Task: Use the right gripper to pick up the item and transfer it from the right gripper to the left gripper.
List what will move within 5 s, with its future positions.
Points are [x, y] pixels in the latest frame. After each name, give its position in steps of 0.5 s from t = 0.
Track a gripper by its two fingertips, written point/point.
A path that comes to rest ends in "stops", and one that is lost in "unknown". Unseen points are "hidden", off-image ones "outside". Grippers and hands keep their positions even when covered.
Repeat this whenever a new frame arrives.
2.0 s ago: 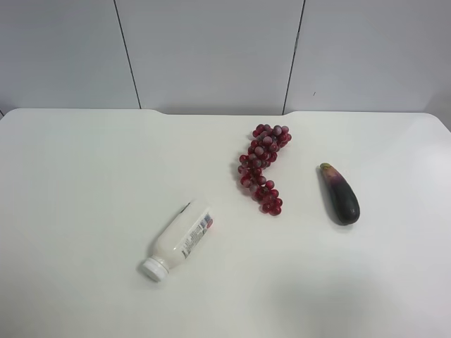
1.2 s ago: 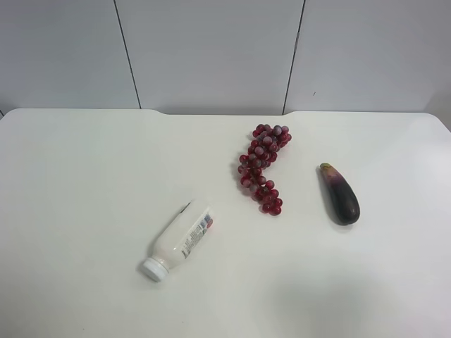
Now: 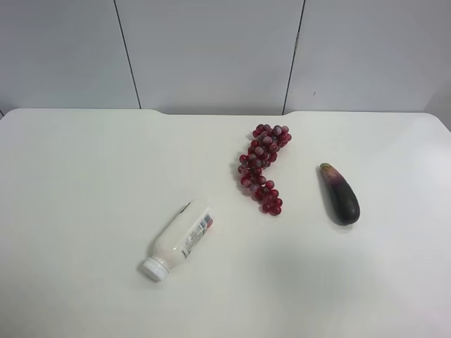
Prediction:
purple eggplant: [341, 195] [341, 195] [341, 195] [341, 195] [341, 195] [341, 195] [342, 183] [348, 146] [304, 140] [248, 144] [192, 147]
right gripper: outside [403, 164]/[449, 156] [351, 185]/[413, 177] [330, 199]/[383, 190] [326, 219]/[373, 210] [336, 221]/[364, 215] [338, 209]/[363, 204] [343, 173]/[370, 169] [307, 173]/[331, 164] [260, 184]/[280, 168] [214, 195]/[229, 173]

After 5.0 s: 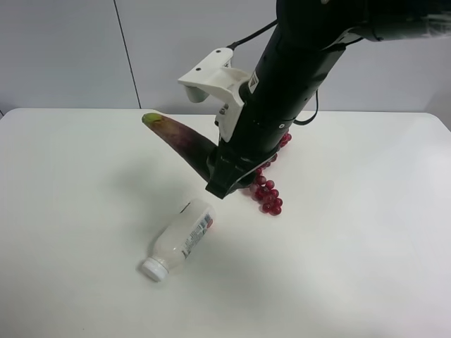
purple eggplant: [192, 147] [183, 161] [175, 175] [169, 185] [165, 190] [163, 191] [161, 192] [161, 192] [164, 190] [168, 187] [169, 186]
left gripper: outside outside outside [53, 224]/[44, 127] [84, 222]/[80, 120] [95, 218]/[97, 119] [105, 214]/[113, 117] [112, 207]/[124, 121] [115, 196]/[125, 133] [117, 185]/[126, 145] [118, 180]/[127, 150]
right gripper: [214, 195]/[229, 173] [207, 209]/[225, 185] [203, 225]/[221, 199] [198, 235]/[216, 208] [194, 241]/[212, 213] [189, 242]/[208, 214] [184, 243]/[204, 215] [181, 238]/[205, 210] [185, 221]/[215, 194] [188, 204]/[224, 178] [203, 167]/[251, 140]

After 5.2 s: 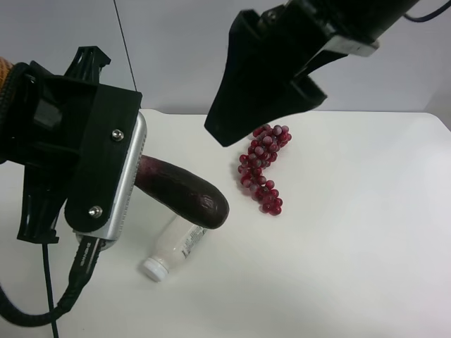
purple eggplant: [169, 186] [169, 186] [169, 186] [170, 186] [170, 187] [170, 186] [167, 171] [137, 140] [102, 134] [110, 157] [118, 180]
left gripper: [118, 180]/[127, 150] [118, 180]/[127, 150] [118, 180]/[127, 150] [119, 180]/[127, 150] [119, 180]/[128, 151] [119, 180]/[128, 151] [120, 174]/[123, 146] [102, 161]/[96, 134] [80, 162]/[68, 137] [92, 182]/[81, 161] [104, 201]/[94, 186]
right gripper: [215, 141]/[271, 114] [332, 245]/[359, 165] [445, 330]/[445, 214] [449, 335]/[443, 283] [450, 337]/[443, 316] [450, 337]/[445, 299] outside outside outside outside outside

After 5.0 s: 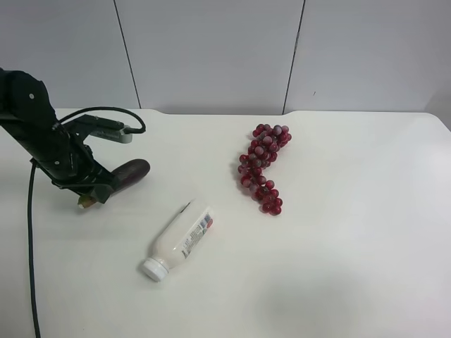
purple eggplant: [118, 180] [119, 186] [121, 199] [121, 200] [123, 202] stops
left gripper: [104, 201]/[94, 186] [109, 205]/[92, 190] [119, 210]/[75, 196] [115, 207]/[71, 192] [99, 176]/[56, 163] [89, 158]/[47, 146] outside outside outside outside outside

